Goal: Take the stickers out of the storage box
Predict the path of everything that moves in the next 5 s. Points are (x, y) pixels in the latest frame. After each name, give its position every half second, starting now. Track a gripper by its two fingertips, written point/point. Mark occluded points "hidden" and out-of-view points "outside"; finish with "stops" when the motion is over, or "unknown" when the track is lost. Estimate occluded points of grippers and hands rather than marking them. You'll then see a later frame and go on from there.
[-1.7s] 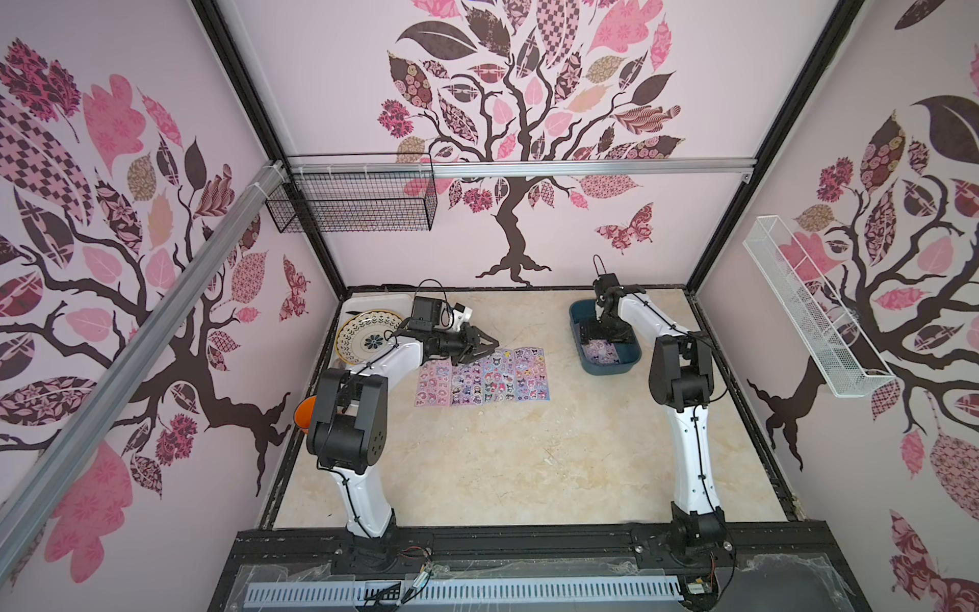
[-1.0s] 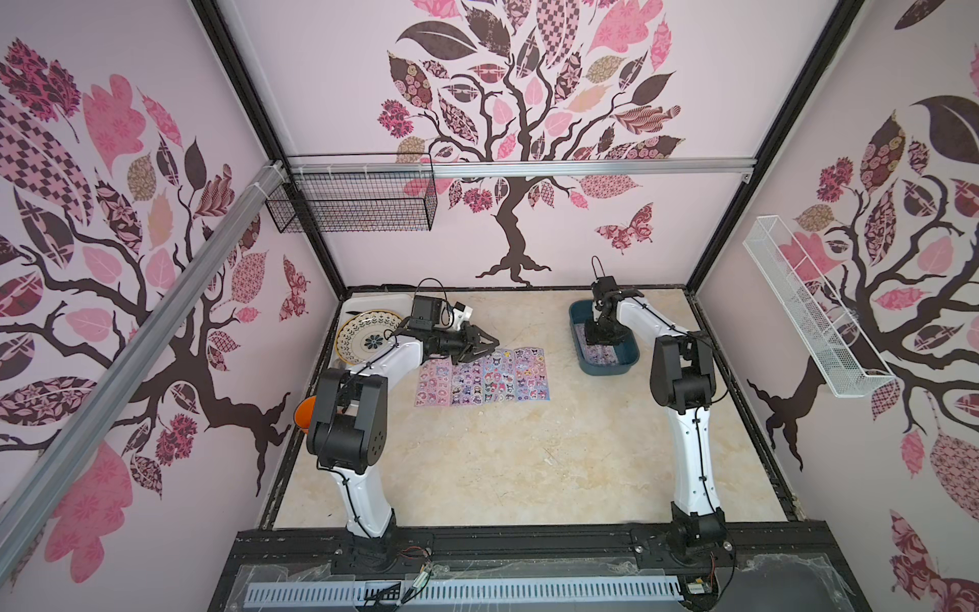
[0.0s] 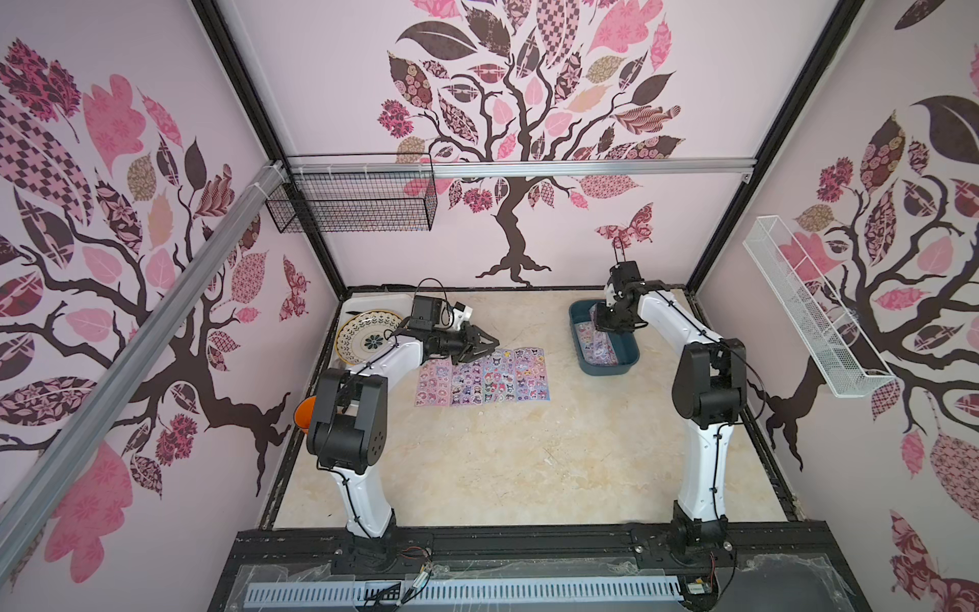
lilac and blue sticker sheet: (598, 337) (600, 334) (601, 332) (602, 331) (601, 331) (594, 332) (588, 332) (581, 332) (574, 334) (569, 335) (563, 335)
robot's left gripper: (494, 349)/(499, 343) (501, 353)/(505, 347) (509, 359)/(514, 354) (531, 343)/(536, 339) (538, 341)/(543, 337) (539, 344)/(544, 341) (549, 346)/(553, 343) (554, 345)/(558, 341) stops
robot's right gripper: (597, 328)/(605, 329) (597, 336)/(604, 337) (599, 330)/(605, 332) (600, 328)/(606, 330) (599, 326)/(605, 329) (592, 328)/(597, 331) (587, 325)/(590, 329) (579, 327)/(583, 331) (564, 330)/(568, 335) stops

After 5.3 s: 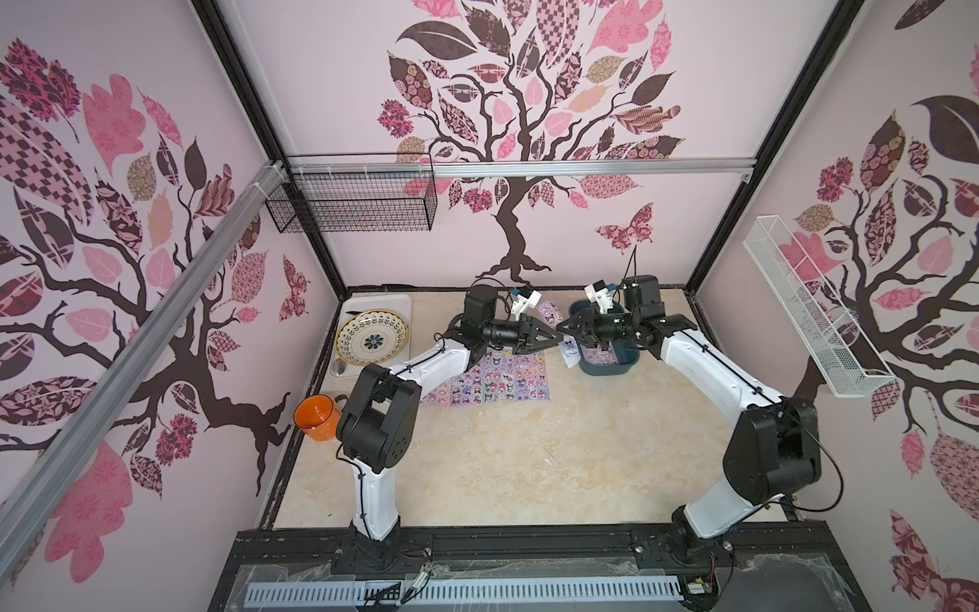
teal storage box: (604, 337) (604, 337) (604, 337) (604, 337) (604, 337) (604, 337) (604, 337) (604, 337) (604, 337) (621, 337) (629, 337)
lilac and blue sticker sheet: (560, 335) (560, 335) (559, 334) (559, 335) (560, 337) (560, 338) (562, 337) (566, 337) (566, 335) (580, 340) (566, 353)
multicoloured character sticker sheet: (597, 344) (597, 344) (597, 344) (597, 344) (597, 344) (597, 344) (597, 344) (597, 344) (597, 344) (613, 343) (623, 343)
robot's left gripper: (560, 341)/(562, 338) (561, 340)/(561, 340) (560, 344)/(560, 343) (558, 348)/(558, 348) (559, 347)/(559, 346) (547, 348)/(547, 348) (544, 355)/(544, 355) (518, 355)/(520, 352) stops
robot's right gripper: (558, 327)/(561, 332) (557, 328)/(563, 333) (583, 327)/(591, 340) (578, 325)/(582, 349) (564, 311)/(562, 334) (565, 315)/(566, 330) (568, 334)/(568, 334) (564, 327)/(564, 327) (562, 329)/(562, 329) (581, 336)/(582, 337) (570, 345)/(570, 345)

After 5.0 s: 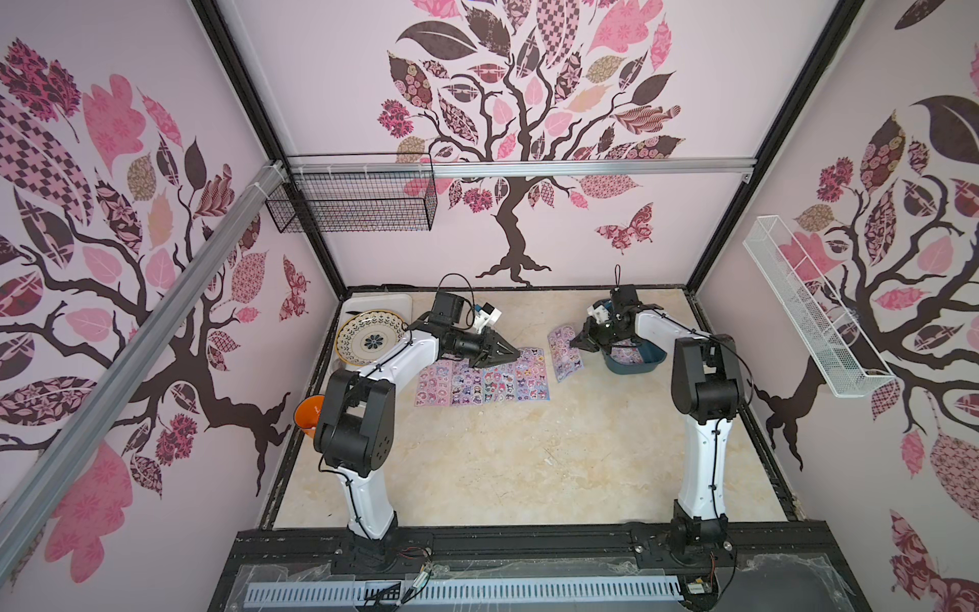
robot's right gripper: (570, 345)/(570, 345) (572, 363)/(573, 363) (573, 363)/(579, 367) (592, 342)/(601, 348) (621, 335)/(634, 342) (602, 346)/(615, 355) (618, 321)/(640, 330) (613, 335)/(643, 341) (610, 342)/(637, 345) (619, 343)/(631, 345) (625, 334)/(634, 336)

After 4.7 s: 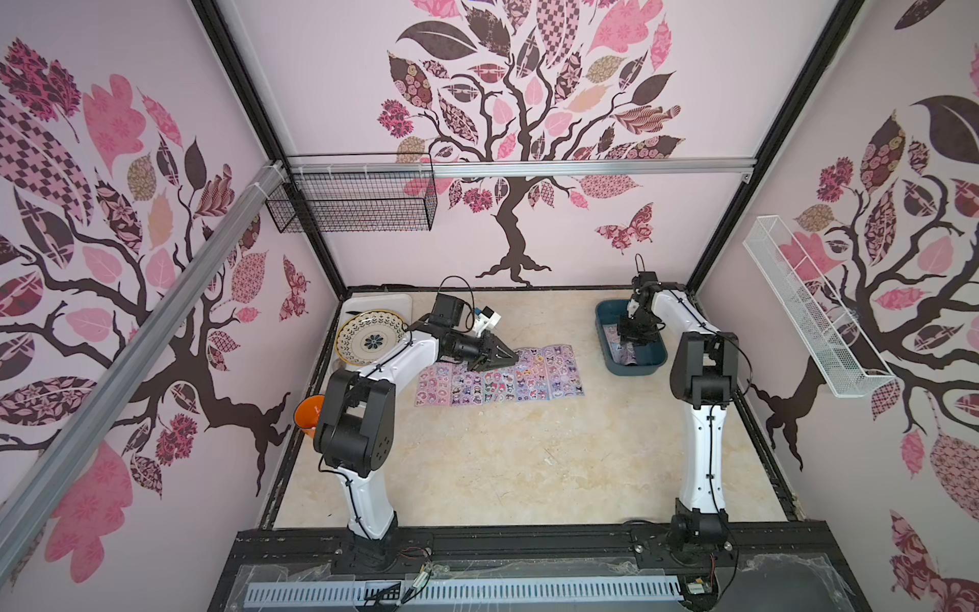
multicoloured character sticker sheet: (621, 343) (623, 335) (608, 334) (568, 352) (535, 364) (523, 361) (522, 360) stops
robot's right gripper: (622, 343)/(631, 345) (627, 327)/(636, 329) (610, 326)/(617, 331) (563, 355)/(569, 359) (536, 366)/(541, 371) (521, 363)/(525, 368) (521, 362)/(525, 367) (516, 355)/(521, 362) (523, 353)/(534, 367) (522, 342)/(530, 362) (519, 343)/(524, 362)

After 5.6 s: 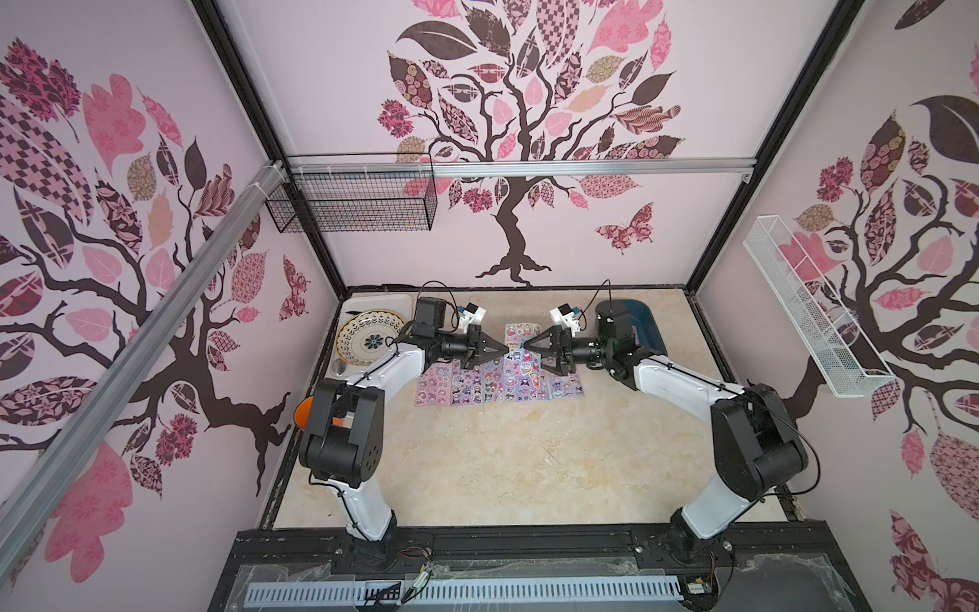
multicoloured character sticker sheet: (523, 356) (524, 368) (524, 380) (518, 399) (500, 428) (486, 451) (481, 445) stops
robot's left gripper: (508, 352)/(508, 351) (506, 356)/(507, 355) (501, 366)/(501, 366) (443, 370)/(450, 364) (429, 366)/(436, 361) (433, 365)/(439, 359) (440, 367)/(446, 362) (445, 371)/(452, 366) (449, 365)/(456, 360) (473, 346)/(480, 342) (482, 354)/(489, 351)
robot's right gripper: (524, 346)/(530, 361) (529, 356)/(530, 358) (526, 366)/(526, 366) (502, 402)/(502, 402) (467, 421)/(468, 421) (493, 446)/(494, 447) (489, 440)/(490, 440) (492, 437)/(499, 440) (529, 416)/(540, 419) (606, 340)/(625, 349) (614, 338)/(646, 346)

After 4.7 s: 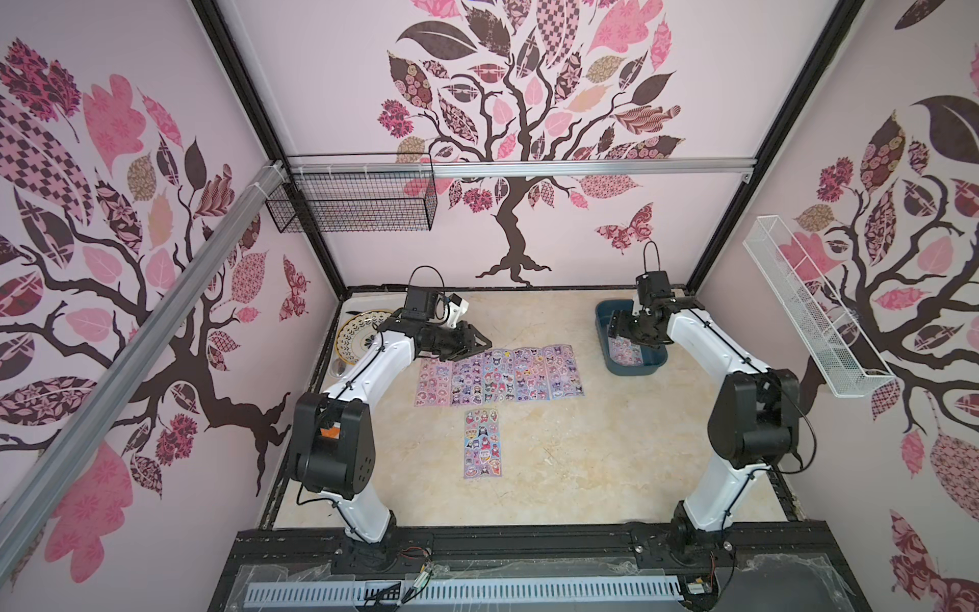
pink sticker sheet: (624, 344) (624, 344) (624, 344) (624, 344) (622, 344) (621, 343) (621, 338) (621, 333) (605, 336) (568, 358) (540, 378)
robot's left gripper: (483, 349)/(490, 345) (482, 356)/(489, 352) (482, 356)/(489, 353) (482, 356)/(490, 353) (483, 356)/(490, 353) (483, 357)/(490, 353) (483, 357)/(490, 353) (483, 357)/(491, 353) (486, 358)/(493, 354) (499, 366)/(504, 361) (509, 370)/(514, 365)
robot's right gripper: (609, 332)/(639, 340) (617, 335)/(649, 342) (611, 339)/(643, 344) (612, 342)/(640, 347) (617, 342)/(634, 345) (618, 342)/(631, 345) (623, 334)/(633, 338) (631, 312)/(640, 316) (606, 329)/(612, 335) (558, 356)/(564, 361) (540, 376)/(545, 382)

